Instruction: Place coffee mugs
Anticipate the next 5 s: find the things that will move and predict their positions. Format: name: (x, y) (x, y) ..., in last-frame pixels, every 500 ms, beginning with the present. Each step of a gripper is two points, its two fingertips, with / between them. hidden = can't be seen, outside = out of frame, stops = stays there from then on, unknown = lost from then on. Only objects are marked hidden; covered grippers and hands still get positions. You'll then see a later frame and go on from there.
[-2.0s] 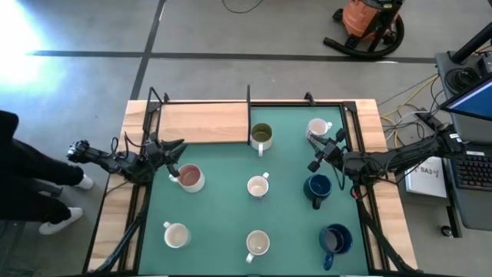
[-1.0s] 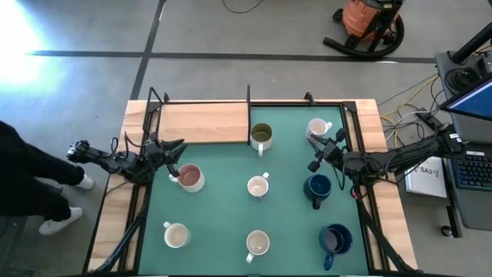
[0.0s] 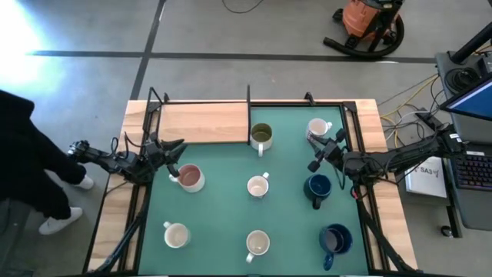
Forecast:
robot's right gripper: (307, 138)/(309, 136) (307, 138)/(309, 136) (303, 137)/(304, 135) (293, 142)/(294, 140) (276, 161)/(277, 158) (270, 169)/(271, 167) (263, 181)/(265, 176) (262, 181)/(266, 174) (263, 179)/(265, 176) (264, 180)/(267, 174) (267, 183)/(270, 178)

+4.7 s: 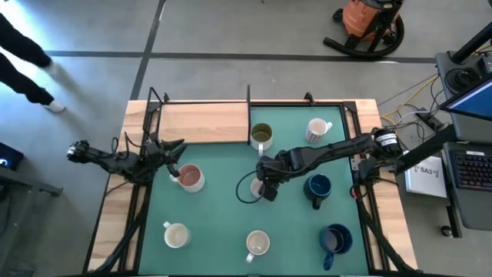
white mug with dark pattern: (261, 187) (255, 183) (250, 179) (244, 170) (236, 158) (229, 157) (229, 154) (230, 155) (233, 164) (231, 162) (227, 161)
robot's right gripper: (266, 182)/(269, 177) (266, 182)/(267, 180) (256, 181)/(256, 180) (247, 160)/(247, 160) (240, 149)/(240, 149) (234, 150)/(234, 149) (235, 148)/(235, 148) (235, 149)/(235, 149) (237, 157)/(237, 156) (235, 156)/(236, 154) (233, 155)/(235, 151)

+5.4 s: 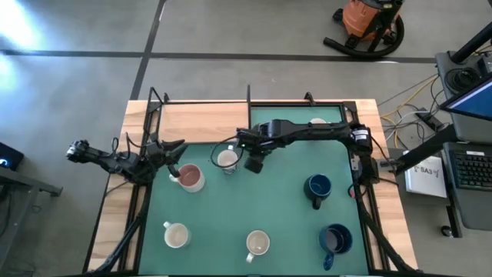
white mug with green interior: (261, 138) (261, 138) (261, 138) (261, 138) (261, 138) hidden hidden hidden hidden (251, 172) (251, 172)
robot's right gripper: (258, 151)/(260, 147) (264, 143)/(267, 139) (256, 144)/(258, 140) (255, 145)/(256, 142) (259, 145)/(259, 145) (264, 155)/(264, 155) (251, 173)/(251, 173) (249, 174)/(250, 173) (250, 176)/(252, 172) (262, 211)/(264, 207) (262, 234)/(264, 229)

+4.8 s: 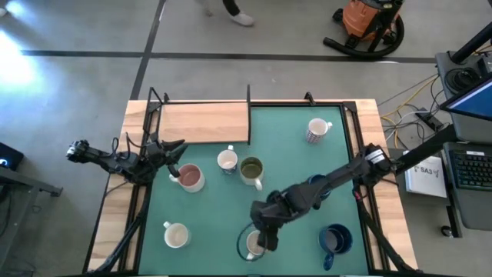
white mug with cream interior: (258, 244) (258, 244) (258, 244) (253, 237) (246, 226) (239, 209) (234, 197) (233, 194) (232, 192) (231, 190) (233, 187)
robot's right gripper: (262, 232)/(263, 227) (262, 232)/(264, 226) (262, 231)/(263, 228) (257, 223)/(257, 222) (247, 213)/(247, 213) (239, 195)/(239, 195) (234, 182)/(234, 181) (234, 181)/(234, 181) (238, 181)/(238, 181) (235, 182)/(236, 178) (243, 177)/(244, 174)

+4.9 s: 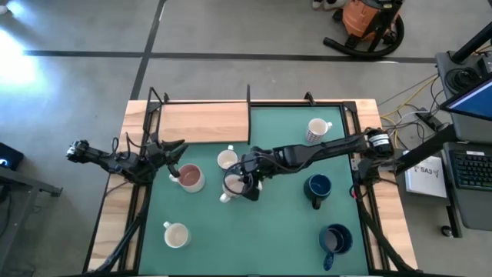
robot's left gripper: (185, 141)/(187, 144) (185, 141)/(187, 144) (185, 141)/(187, 144) (185, 141)/(187, 144) (185, 141)/(187, 144) (185, 141)/(187, 144) (184, 140)/(186, 143) (189, 146)/(190, 149) (196, 148)/(198, 152) (195, 146)/(198, 149) (195, 165)/(197, 168)
robot's right gripper: (239, 178)/(240, 174) (259, 182)/(260, 178) (274, 189)/(274, 185) (282, 197)/(281, 193) (283, 199)/(283, 195) (284, 195)/(283, 191) stops

